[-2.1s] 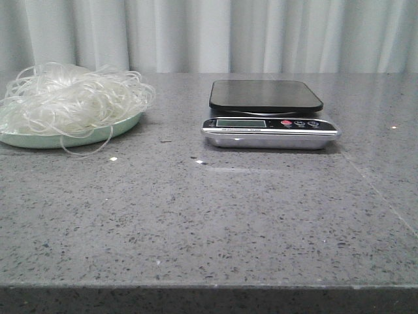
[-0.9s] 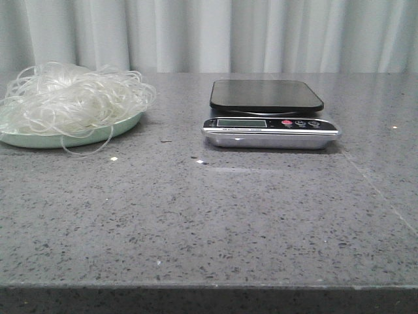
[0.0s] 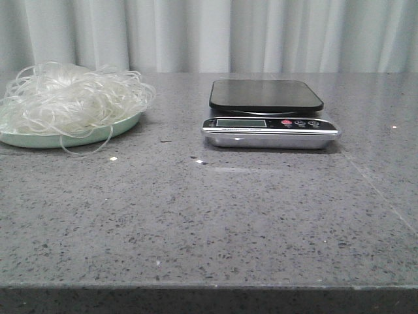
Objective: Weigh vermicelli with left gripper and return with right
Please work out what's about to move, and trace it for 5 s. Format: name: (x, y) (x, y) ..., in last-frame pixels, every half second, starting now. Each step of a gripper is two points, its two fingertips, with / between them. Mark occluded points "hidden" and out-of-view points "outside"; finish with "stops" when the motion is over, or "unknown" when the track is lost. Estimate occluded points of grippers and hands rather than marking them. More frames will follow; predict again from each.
white vermicelli bundle: (76, 102) (76, 102) (76, 102) (74, 105) (73, 105) (168, 9) (256, 55) (258, 75) stops
left gripper: outside outside (25, 23)/(88, 25) (35, 85)/(112, 97) (57, 89)/(89, 93) outside (238, 22)/(265, 27) (231, 53)/(272, 59) (216, 14)/(269, 13) outside outside

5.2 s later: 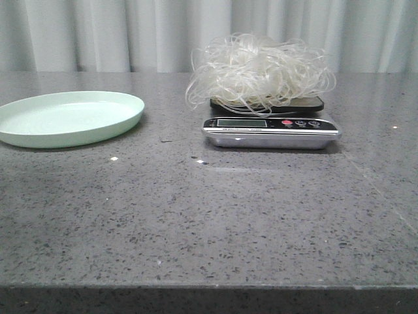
white vermicelli bundle: (261, 74) (261, 74) (261, 74) (261, 74) (261, 74) (261, 74) (250, 71) (195, 56) (139, 42) (98, 55) (83, 101)
right gripper: outside outside outside outside outside outside (234, 2)/(286, 1) outside outside outside (46, 92)/(87, 76)

